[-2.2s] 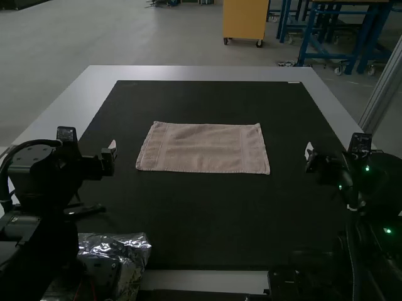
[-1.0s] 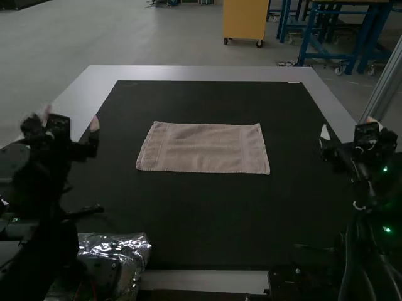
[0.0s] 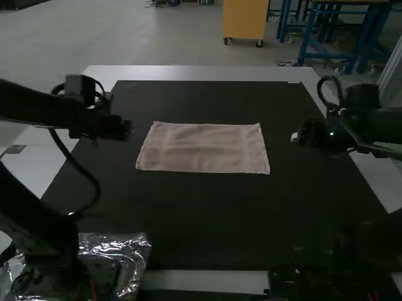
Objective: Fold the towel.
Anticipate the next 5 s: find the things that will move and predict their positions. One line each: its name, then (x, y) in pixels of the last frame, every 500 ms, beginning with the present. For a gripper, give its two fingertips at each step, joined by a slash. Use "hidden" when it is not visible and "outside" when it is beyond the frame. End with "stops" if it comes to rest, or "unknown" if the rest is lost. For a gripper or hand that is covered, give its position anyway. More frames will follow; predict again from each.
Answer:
pink towel: (203, 149) (203, 149) (203, 149) (203, 148) (203, 148) (203, 148) (203, 148) (203, 147) (202, 153) (200, 160) (199, 164)
robot's left gripper: (107, 128)/(134, 128) (133, 129)/(156, 130) (136, 130)/(159, 130) (137, 126)/(159, 126) (137, 131)/(158, 131) (150, 131)/(152, 131) (151, 130)/(151, 130) (148, 121)/(148, 121) (138, 131)/(138, 131) (129, 153)/(136, 154) (110, 134)/(135, 134)
robot's right gripper: (295, 137)/(320, 142) (268, 130)/(291, 131) (260, 132)/(281, 133) (257, 131)/(276, 131) (251, 130)/(271, 129) (260, 132)/(260, 132) (264, 131)/(264, 131) (267, 125)/(267, 125) (268, 133)/(268, 133) (266, 153)/(273, 154) (261, 149)/(282, 150)

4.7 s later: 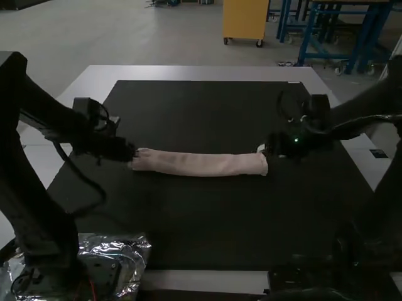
pink towel: (199, 164) (199, 164) (199, 164) (220, 163) (217, 162) (202, 163) (197, 164) (195, 164) stops
robot's left gripper: (116, 151)/(140, 152) (110, 133)/(135, 133) (110, 133)/(135, 133) (109, 130)/(134, 130) (111, 127)/(137, 128) (110, 124)/(136, 125) (110, 127)/(135, 128) (110, 126)/(135, 127) (110, 125)/(135, 127) (108, 122)/(134, 124) (106, 117)/(133, 118)
robot's right gripper: (261, 149)/(282, 151) (256, 155)/(277, 156) (257, 161)/(268, 160) (285, 157)/(285, 157) (251, 144)/(251, 144) (202, 151)/(202, 151) (186, 146)/(186, 146) (176, 146)/(183, 145) (187, 132)/(187, 132) (188, 153)/(188, 153) (182, 160)/(182, 160)

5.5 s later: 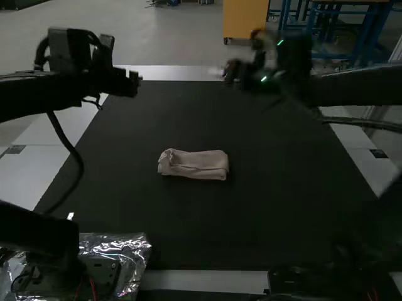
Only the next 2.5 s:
robot's left gripper: (111, 71)/(141, 75) (57, 23)/(100, 26) outside/(46, 8) (24, 53)/(75, 60) (66, 113)/(103, 114) (68, 135)/(103, 131)
robot's right gripper: (213, 73)/(231, 75) (297, 19)/(325, 22) (361, 34)/(400, 32) (336, 79)/(381, 75) (322, 131)/(360, 133) (312, 148)/(348, 144)

